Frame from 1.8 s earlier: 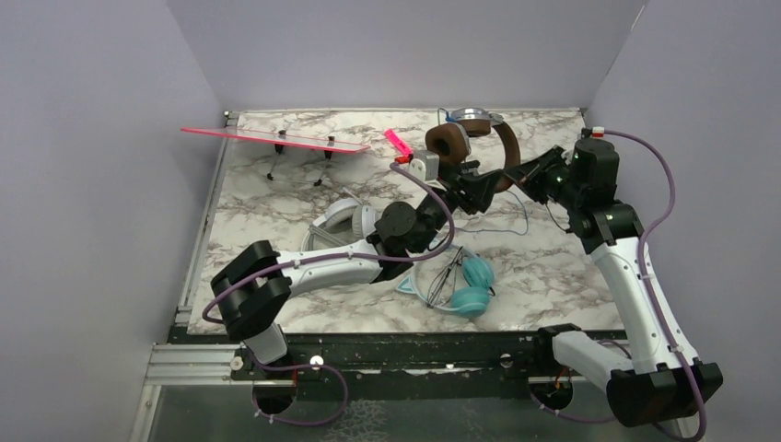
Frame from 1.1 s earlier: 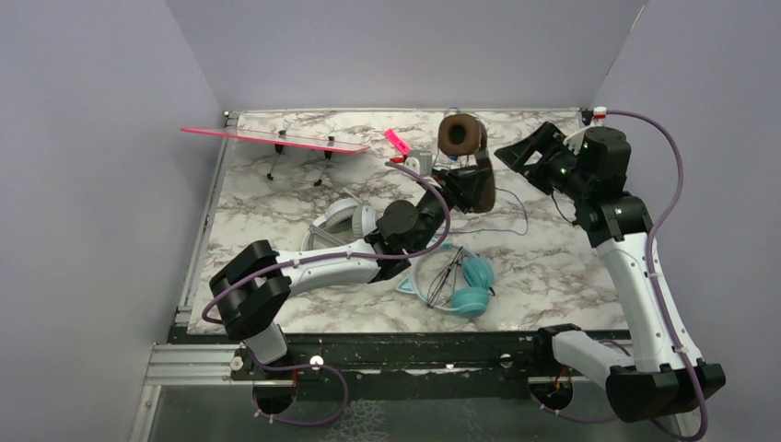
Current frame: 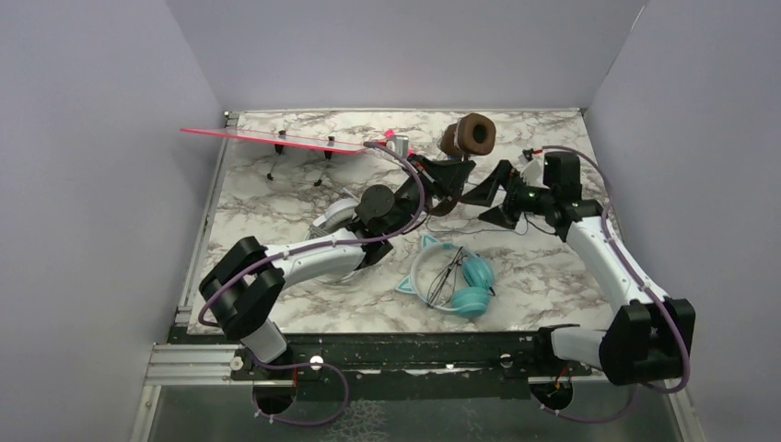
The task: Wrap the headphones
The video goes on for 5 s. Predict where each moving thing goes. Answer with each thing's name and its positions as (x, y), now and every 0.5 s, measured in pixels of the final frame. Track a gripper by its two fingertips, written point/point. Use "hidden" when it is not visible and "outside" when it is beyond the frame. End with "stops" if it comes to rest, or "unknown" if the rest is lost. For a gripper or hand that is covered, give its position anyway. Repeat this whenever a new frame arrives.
brown headphones with blue cable: (461, 161) (450, 160) (441, 160) (455, 152) (465, 148) (460, 162) (432, 169) (399, 169) (400, 175) (414, 173) (425, 173)
robot's left gripper: (471, 161)/(472, 161) (453, 145)/(454, 144) (451, 149)/(452, 148) (440, 146)/(441, 138) (400, 144)/(420, 140) (430, 171)/(455, 185) (436, 163)/(446, 167) (406, 148)/(413, 149) (418, 152)/(422, 153) (413, 162)/(421, 163) (380, 158)/(414, 161)
robot's right gripper: (463, 198)/(479, 215) (446, 229)/(449, 206) (407, 233)/(408, 210) (406, 209)/(406, 209) (436, 126)/(437, 126) (427, 144)/(427, 144) (420, 139)/(433, 151) (447, 168)/(468, 153) (412, 170)/(422, 150) (405, 154)/(406, 152) (423, 136)/(426, 133)

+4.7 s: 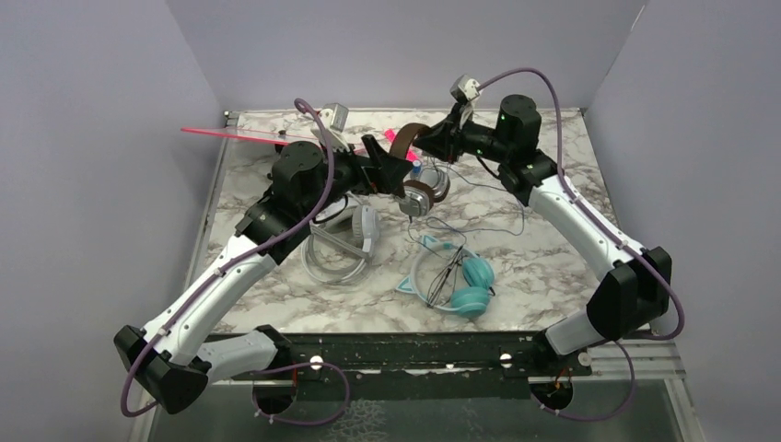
brown headphones with blue cable: (419, 171) (430, 175) (429, 180) (428, 182) (417, 169) (400, 127) (386, 69) (378, 38) (374, 24) (386, 46) (428, 128)
robot's left gripper: (381, 162)/(412, 164) (390, 152)/(419, 157) (379, 144)/(404, 150) (370, 158)/(395, 165) (375, 160)/(375, 160) (361, 130)/(361, 130) (338, 75)/(338, 75) (335, 39)/(335, 39) (333, 32)/(333, 32) (347, 29)/(347, 29) (421, 117)/(421, 117)
robot's right gripper: (413, 141)/(415, 138) (420, 141)/(423, 138) (417, 151)/(420, 148) (418, 152)/(421, 149) (413, 152)/(424, 138) (452, 124)/(488, 102) (464, 173)/(480, 160) (442, 199)/(445, 180) (433, 203)/(434, 189) (432, 200)/(432, 200) (428, 170)/(428, 170)

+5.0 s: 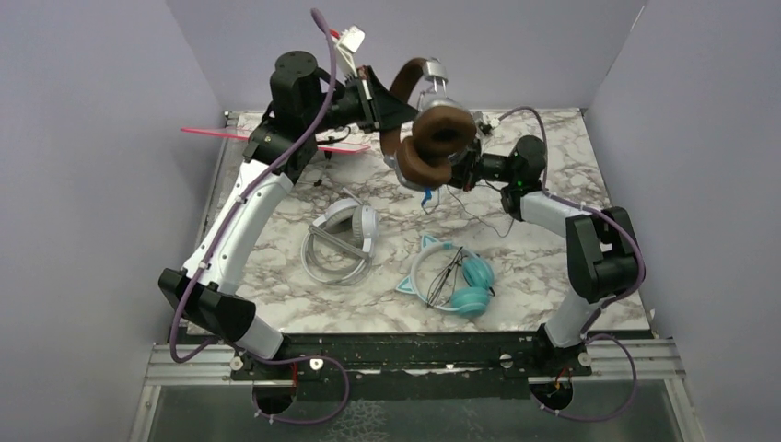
brown headphones with blue cable: (428, 127) (415, 143) (421, 170) (432, 207) (426, 220) (421, 213) (419, 207) (411, 196) (403, 197) stops
robot's left gripper: (418, 111)/(418, 111) (391, 122)/(391, 122) (403, 133)/(403, 133) (430, 166)/(430, 166) (403, 182)/(403, 182) (385, 174)/(385, 174) (374, 178)/(374, 178) (362, 175)/(362, 175) (358, 170)/(358, 170) (345, 163)/(345, 163) (354, 174)/(354, 174)
robot's right gripper: (428, 174)/(428, 173) (443, 164)/(443, 164) (449, 156)/(449, 156) (439, 129)/(439, 129) (452, 109)/(452, 109) (459, 105)/(459, 104) (459, 101)/(459, 101) (456, 111)/(457, 111) (488, 108)/(488, 108) (483, 140)/(483, 140) (444, 154)/(444, 154)

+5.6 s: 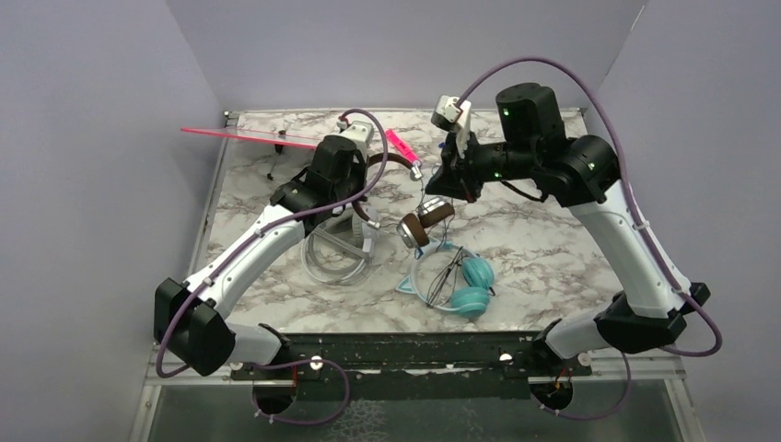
brown headphones with blue cable: (405, 203) (406, 211) (410, 220) (430, 234) (434, 233) (430, 241) (427, 244) (425, 243) (426, 238) (425, 229) (423, 220)
robot's left gripper: (364, 182)/(364, 182) (373, 181)/(373, 181) (382, 185)/(382, 185) (403, 209)/(403, 209) (412, 215)/(412, 215) (417, 208)/(417, 208) (417, 208)/(417, 208) (415, 211)/(415, 211) (412, 214)/(412, 214) (411, 210)/(411, 210) (405, 206)/(405, 206)
robot's right gripper: (426, 189)/(426, 189) (452, 185)/(452, 184) (430, 179)/(430, 179) (398, 164)/(398, 163) (397, 149)/(397, 149) (416, 129)/(416, 128) (443, 121)/(443, 121) (470, 120)/(471, 120) (483, 118)/(484, 118) (494, 136)/(495, 136) (517, 150)/(517, 150)

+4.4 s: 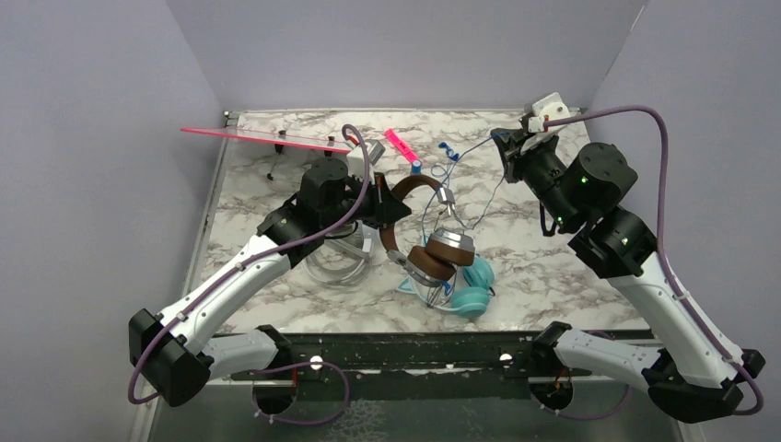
brown headphones with blue cable: (426, 231) (423, 223) (422, 207) (421, 178) (408, 135) (392, 98) (382, 71) (384, 69) (404, 132) (398, 181) (397, 210)
robot's left gripper: (411, 211)/(411, 211) (405, 206)/(405, 206) (406, 194)/(406, 194) (404, 156)/(404, 156) (382, 116)/(382, 116) (359, 87)/(359, 87) (340, 62)/(340, 62) (330, 66)/(330, 66) (352, 113)/(352, 113) (354, 137)/(354, 137) (359, 164)/(359, 164)
robot's right gripper: (494, 129)/(494, 129) (516, 147)/(517, 146) (487, 171)/(487, 171) (427, 197)/(427, 197) (398, 191)/(398, 190) (397, 195)/(397, 194) (394, 213)/(394, 212) (400, 225)/(400, 225) (423, 190)/(423, 190) (467, 189)/(467, 189) (450, 170)/(450, 170)

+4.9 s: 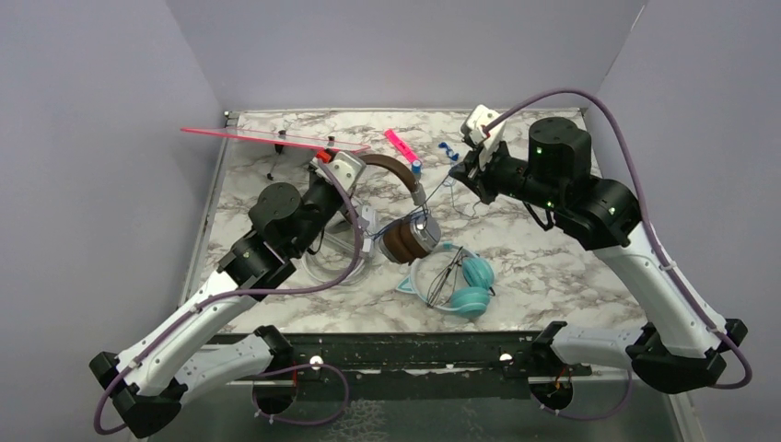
brown headphones with blue cable: (395, 210) (405, 208) (428, 170) (405, 110) (402, 87) (408, 103) (402, 149) (408, 188) (395, 206) (398, 179) (407, 137)
robot's left gripper: (362, 162)/(362, 162) (373, 171)/(373, 171) (401, 141)/(401, 141) (367, 89)/(367, 89) (342, 67)/(342, 67) (348, 85)/(348, 85) (344, 117)/(344, 117) (367, 142)/(367, 142) (357, 157)/(357, 157) (357, 135)/(357, 135) (361, 104)/(361, 104)
robot's right gripper: (452, 168)/(452, 168) (444, 174)/(444, 173) (422, 184)/(422, 183) (399, 194)/(399, 193) (404, 219)/(404, 219) (415, 181)/(415, 181) (437, 177)/(437, 176) (456, 173)/(457, 172) (453, 156)/(456, 153) (407, 164)/(409, 161) (390, 178)/(391, 175)

